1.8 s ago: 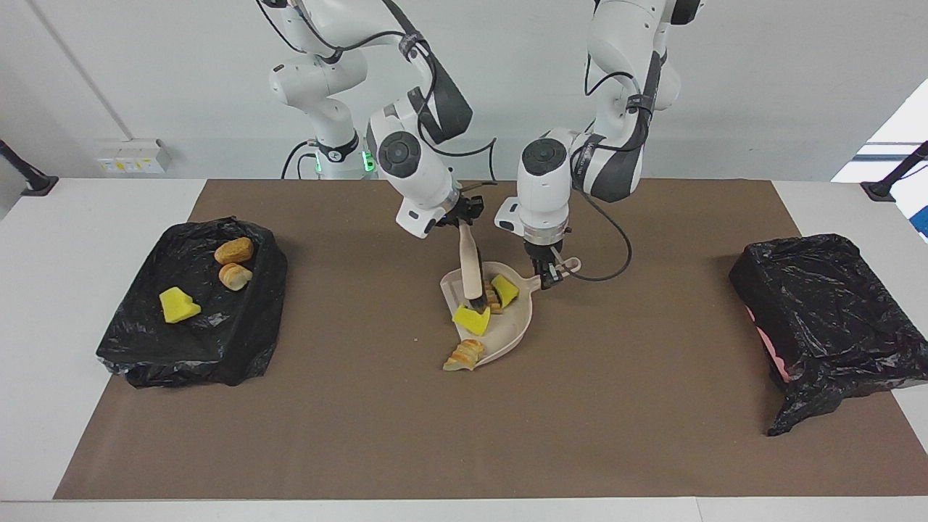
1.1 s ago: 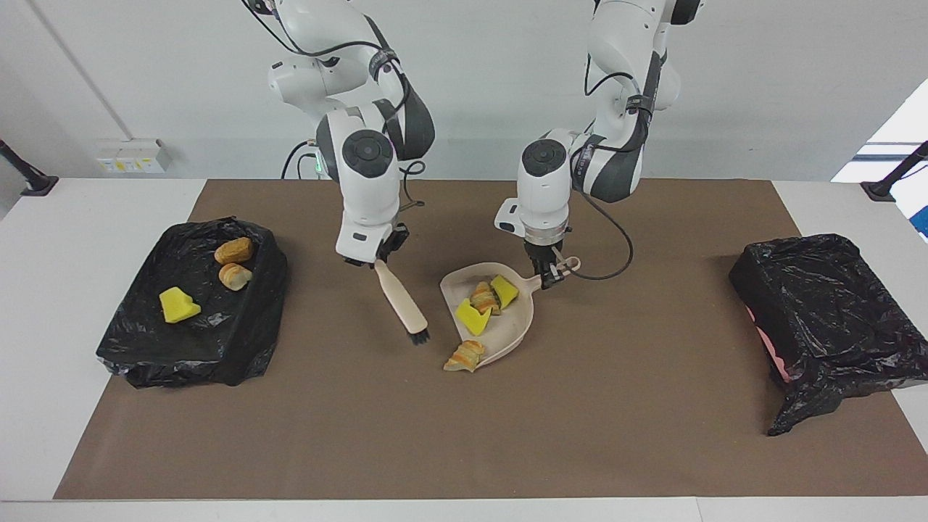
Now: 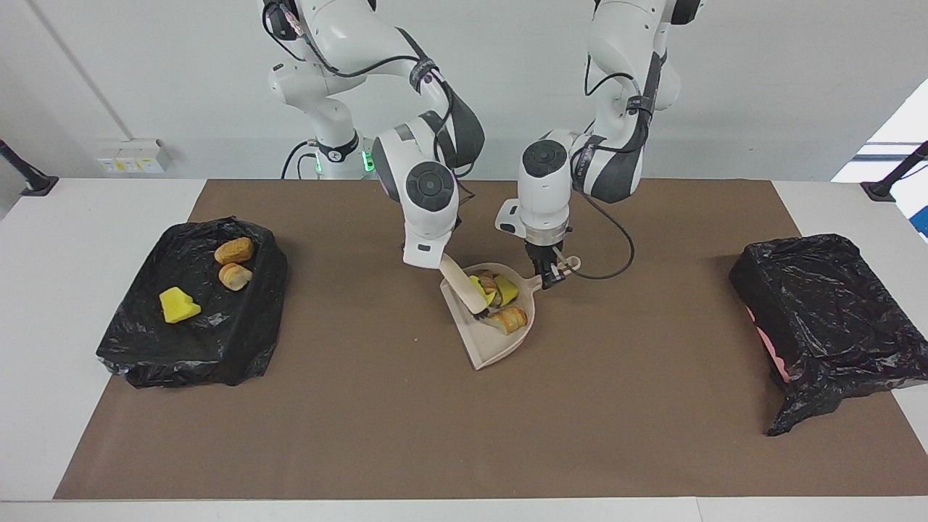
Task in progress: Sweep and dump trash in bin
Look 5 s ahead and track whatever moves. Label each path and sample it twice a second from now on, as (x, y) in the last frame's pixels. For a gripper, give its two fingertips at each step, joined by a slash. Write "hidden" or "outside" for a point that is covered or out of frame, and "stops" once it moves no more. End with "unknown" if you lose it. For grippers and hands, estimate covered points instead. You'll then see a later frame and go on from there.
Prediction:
beige hand brush: (457, 277) (417, 261) (377, 268) (399, 281) (442, 272) (439, 263) (432, 247) (457, 230) (466, 227) stops
beige dustpan: (494, 309) (500, 312) (500, 312) (496, 305) (496, 303) (503, 303) (545, 294) (634, 277) (759, 267) (848, 268) (888, 277)
yellow and green sponge: (480, 291) (435, 310) (431, 312) (435, 310) (470, 299) (472, 301) (508, 292) (594, 273) (719, 264) (804, 267) (814, 288)
yellow sponge piece: (506, 290) (510, 293) (510, 293) (507, 286) (509, 284) (518, 285) (557, 278) (644, 260) (762, 248) (855, 248) (889, 257)
striped bread piece: (489, 286) (481, 292) (480, 293) (477, 286) (487, 286) (494, 285) (532, 277) (617, 259) (735, 247) (825, 249) (857, 260)
croissant piece: (506, 320) (510, 322) (510, 322) (507, 315) (507, 313) (515, 314) (553, 308) (641, 292) (770, 278) (865, 279) (898, 292)
robot's left gripper: (540, 277)/(546, 287) (546, 279)/(552, 290) (546, 279)/(552, 290) (542, 274)/(548, 284) (543, 272)/(549, 282) (551, 275)/(556, 285) (582, 275)/(587, 286) (691, 254)/(698, 266) (812, 234)/(825, 245) (923, 231)/outside outside
robot's right gripper: (427, 248)/(436, 242) (399, 221)/(410, 218) (361, 223)/(372, 221) (381, 248)/(392, 245) (431, 241)/(441, 238) (429, 231)/(439, 229) (426, 217)/(437, 217) (461, 195)/(471, 195) (465, 195)/(475, 195) (464, 200)/(474, 200) (457, 200)/(483, 199)

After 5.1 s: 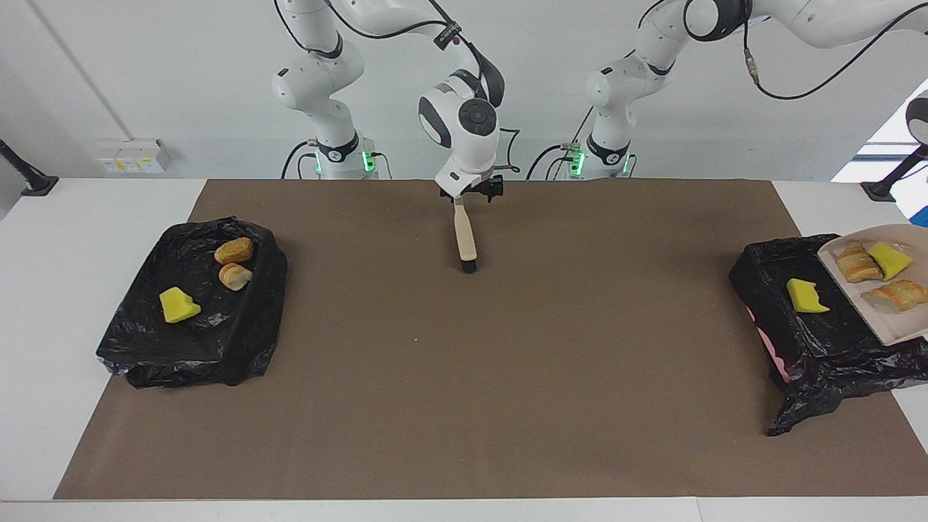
beige dustpan: (892, 280) (908, 277) (889, 278) (783, 310) (647, 337) (557, 347) (511, 364) (491, 369) stops
yellow sponge piece: (889, 260) (846, 281) (837, 280) stops
striped bread piece: (857, 262) (809, 278) (805, 280) hidden (805, 280) stops
croissant piece: (898, 296) (842, 355) (837, 371) stops
robot's left gripper: outside outside outside (840, 264)/(854, 275) (670, 282)/(685, 289) (555, 288)/(569, 291) (497, 310)/(511, 311) (481, 313)/(497, 314) (498, 290)/(540, 289) (605, 234)/(651, 238) (703, 185)/(754, 191)
robot's right gripper: (455, 201)/(487, 200) (452, 219)/(488, 218) (388, 256)/(429, 261) (311, 260)/(354, 268) (251, 207)/(298, 212) (202, 150)/(252, 154) (196, 154)/(247, 157) stops

